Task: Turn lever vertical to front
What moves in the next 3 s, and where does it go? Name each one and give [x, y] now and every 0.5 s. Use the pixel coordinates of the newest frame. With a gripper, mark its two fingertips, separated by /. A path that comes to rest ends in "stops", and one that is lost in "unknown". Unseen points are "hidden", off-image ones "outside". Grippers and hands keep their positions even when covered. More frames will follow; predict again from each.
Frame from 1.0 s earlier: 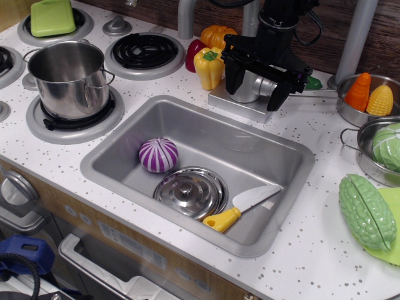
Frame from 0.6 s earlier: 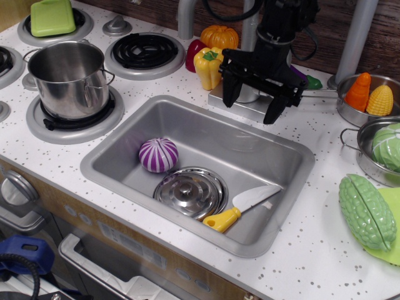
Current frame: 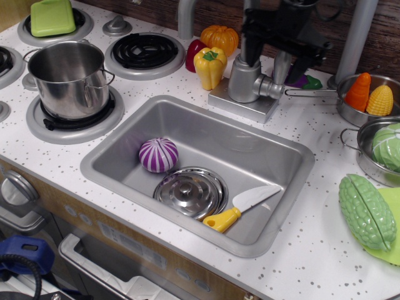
silver faucet lever: [281, 67] [280, 69] [277, 74] [274, 80] [271, 86] [268, 98] [266, 105]
black robot gripper: [251, 66]/[290, 83] [264, 54]/[300, 72] [262, 65]/[293, 80] [260, 77]/[285, 88] [258, 88]/[277, 96] [262, 114]/[273, 119] [264, 129]/[271, 132]

